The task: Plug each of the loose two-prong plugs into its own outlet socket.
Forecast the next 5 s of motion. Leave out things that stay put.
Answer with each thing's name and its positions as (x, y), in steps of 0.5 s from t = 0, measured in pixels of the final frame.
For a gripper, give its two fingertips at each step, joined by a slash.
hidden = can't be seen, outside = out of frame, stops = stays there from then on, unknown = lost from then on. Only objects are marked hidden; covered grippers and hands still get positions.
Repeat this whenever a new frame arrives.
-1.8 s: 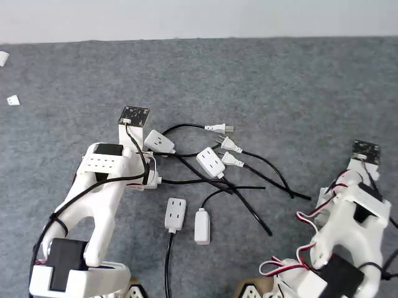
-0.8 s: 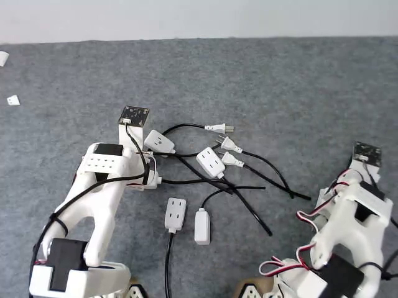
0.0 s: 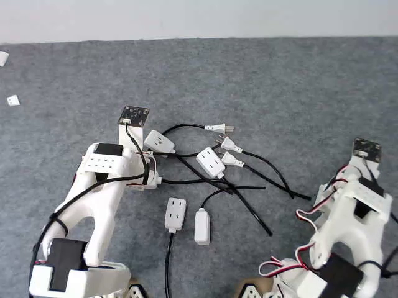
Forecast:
white two-prong plug with black cord: (335, 200) (334, 199) (334, 199) (333, 198) (331, 197) (328, 192) (293, 171) (211, 174) (197, 181) (196, 180) (193, 178)
left gripper: (134, 179)/(148, 180) (134, 179)/(148, 180) (134, 179)/(148, 180) (134, 179)/(148, 180) (134, 179)/(148, 180) (134, 179)/(148, 180) (134, 178)/(148, 180) (133, 175)/(146, 180) (154, 196)/(164, 204) (157, 199)/(167, 209) (154, 199)/(165, 208)
right gripper: (325, 204)/(338, 209) (325, 204)/(337, 209) (325, 204)/(336, 208) (324, 203)/(335, 208) (323, 203)/(334, 207) (320, 198)/(331, 202) (286, 180)/(298, 180) (208, 184)/(220, 178) (193, 188)/(205, 182) (191, 187)/(203, 181) (188, 184)/(200, 179)

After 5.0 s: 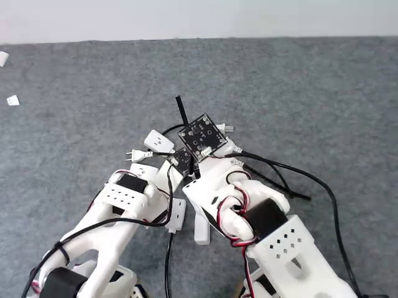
white six-slot outlet socket with black cord: (175, 217) (175, 217) (175, 217) (175, 217) (175, 217) (175, 217) (173, 217) (173, 211) (176, 193) (174, 185) (172, 186)
left gripper: (154, 199)/(165, 208) (155, 199)/(166, 209) (150, 196)/(163, 202) (146, 195)/(164, 196) (156, 206)/(177, 210) (159, 212)/(184, 212) (161, 211)/(186, 211) (163, 206)/(185, 209) (166, 188)/(187, 188) (164, 178)/(187, 177) (145, 176)/(171, 172)
right gripper: (188, 184)/(200, 179) (190, 180)/(201, 174) (197, 178)/(208, 174) (212, 174)/(223, 173) (221, 170)/(233, 171) (222, 169)/(234, 169) (222, 169)/(234, 169) (222, 169)/(234, 169) (222, 169)/(234, 169) (222, 169)/(233, 169) (206, 171)/(218, 170)

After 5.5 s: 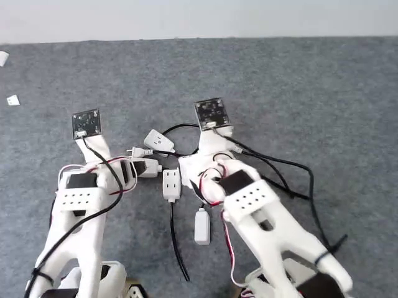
white two-prong plug with black cord: (187, 166) (175, 166) (166, 170) (170, 165) (169, 164) (169, 163) (168, 162) (168, 161) (170, 169) (172, 177) (171, 175)
white six-slot outlet socket with black cord: (172, 188) (164, 189) (167, 189) (167, 189) (168, 189) (168, 189) (168, 189) (168, 190) (173, 200) (177, 210) (177, 210)
left gripper: (117, 174)/(146, 166) (110, 171)/(139, 158) (110, 171)/(139, 158) (110, 171)/(139, 158) (110, 171)/(139, 158) (110, 171)/(139, 158) (110, 171)/(139, 158) (110, 171)/(139, 158) (111, 171)/(139, 160) (114, 174)/(140, 166) (122, 180)/(141, 178)
right gripper: (182, 173)/(193, 171) (170, 173)/(182, 171) (160, 177)/(172, 174) (164, 171)/(175, 169) (163, 171)/(175, 169) (163, 170)/(174, 168) (162, 169)/(173, 167) (162, 169)/(173, 167) (164, 177)/(176, 175) (167, 185)/(178, 181) (167, 182)/(178, 177)

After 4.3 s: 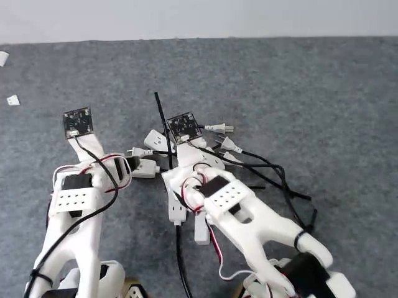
white two-prong plug with black cord: (172, 178) (171, 175) (171, 173) (169, 176) (171, 180) (175, 184) (190, 176) (208, 165) (214, 161) stops
white six-slot outlet socket with black cord: (177, 210) (177, 210) (177, 210) (177, 210) (177, 210) (177, 210) (177, 210) (177, 210) (177, 209) (175, 207) (173, 186)
left gripper: (111, 172)/(140, 161) (119, 178)/(141, 173) (126, 183)/(142, 185) (133, 192)/(145, 199) (138, 197)/(149, 207) (143, 198)/(154, 209) (150, 199)/(168, 205) (158, 200)/(184, 198) (165, 198)/(189, 200) (165, 199)/(187, 202) (163, 178)/(185, 178)
right gripper: (167, 186)/(178, 183) (167, 183)/(178, 179) (167, 180)/(178, 175) (164, 182)/(177, 176) (166, 185)/(178, 179) (170, 189)/(182, 183) (184, 180)/(196, 175) (201, 168)/(213, 164) (206, 164)/(218, 161) stops

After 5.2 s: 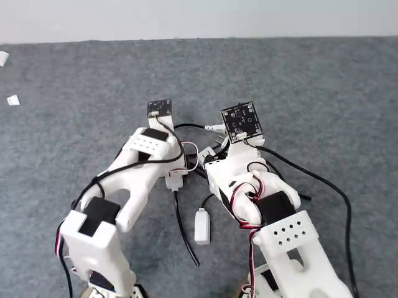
white two-prong plug with black cord: (214, 161) (214, 161) (210, 162) (193, 166) (180, 165) (173, 160) (168, 160) (168, 161) (169, 161) (169, 165) (169, 171)
white six-slot outlet socket with black cord: (173, 177) (172, 177) (172, 178) (172, 178) (172, 178) (172, 178) (172, 178) (172, 178) (172, 178) (172, 181) (173, 186)
left gripper: (162, 170)/(185, 169) (161, 170)/(191, 167) (151, 171)/(187, 166) (113, 173)/(146, 167) (87, 176)/(116, 163) stops
right gripper: (206, 164)/(218, 161) (206, 164)/(218, 161) (203, 165)/(215, 162) (186, 170)/(198, 165) (174, 169)/(185, 165) (167, 166)/(178, 161) (162, 167)/(173, 162) (162, 167)/(173, 162) (163, 168)/(174, 163) (163, 172)/(175, 166) (163, 178)/(174, 173)

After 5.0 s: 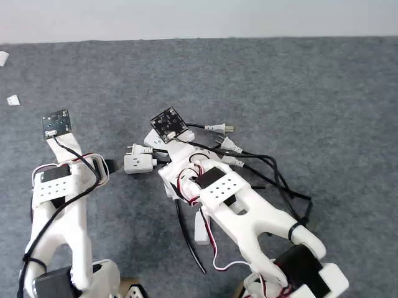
white two-prong plug with black cord: (169, 171) (165, 177) (160, 172) (192, 163) (288, 194) (370, 233) hidden hidden hidden hidden hidden
white six-slot outlet socket with black cord: (173, 186) (172, 190) (167, 188) (203, 189) hidden hidden hidden hidden hidden hidden hidden
left gripper: (88, 178)/(117, 165) (88, 178)/(117, 164) (87, 174)/(115, 158) (88, 171)/(115, 154) (91, 172)/(118, 157) (92, 173)/(119, 160) (92, 173)/(120, 160) (96, 174)/(122, 162) (115, 182)/(138, 177) (153, 204)/(171, 208) (169, 211)/(186, 216)
right gripper: (163, 178)/(174, 173) (161, 184)/(172, 179) (157, 181)/(168, 176) (190, 176)/(201, 170) (282, 204)/(293, 204) (358, 239)/(368, 245) outside outside outside outside outside

